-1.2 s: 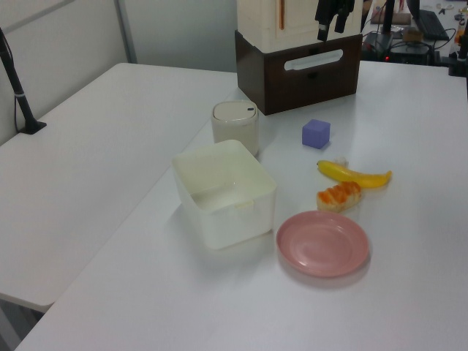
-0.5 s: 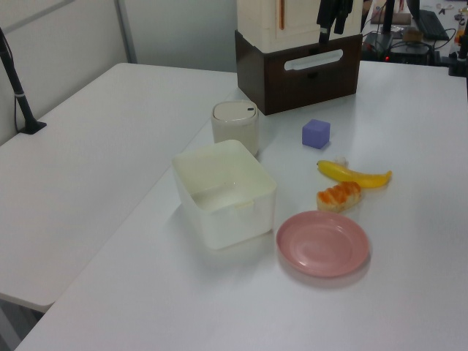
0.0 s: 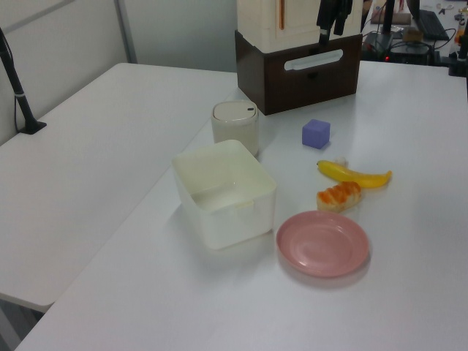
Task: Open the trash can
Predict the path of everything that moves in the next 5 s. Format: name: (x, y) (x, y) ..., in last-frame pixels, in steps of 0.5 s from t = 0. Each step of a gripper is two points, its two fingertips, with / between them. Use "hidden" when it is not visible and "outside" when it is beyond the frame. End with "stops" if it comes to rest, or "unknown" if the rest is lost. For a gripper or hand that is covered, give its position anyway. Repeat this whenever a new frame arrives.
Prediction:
gripper: (337, 35)/(323, 44) (328, 33)/(312, 41) (324, 36)/(307, 44) (318, 39)/(301, 44) (283, 65)/(282, 66) (276, 79)/(276, 79) (247, 96)/(247, 96) (249, 100)/(248, 100) (250, 99)/(250, 99) (254, 106)/(254, 106) (250, 88)/(250, 88)

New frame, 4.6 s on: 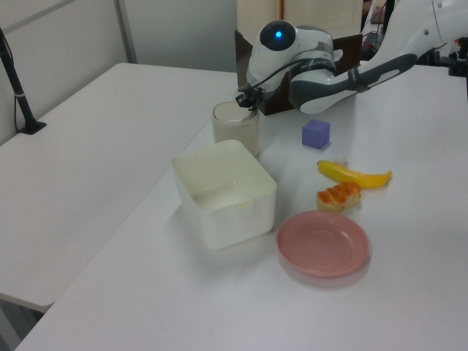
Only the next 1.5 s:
gripper: (254, 106)/(254, 106) (251, 77)/(250, 77) (305, 58)/(305, 58) (333, 49)/(327, 57)

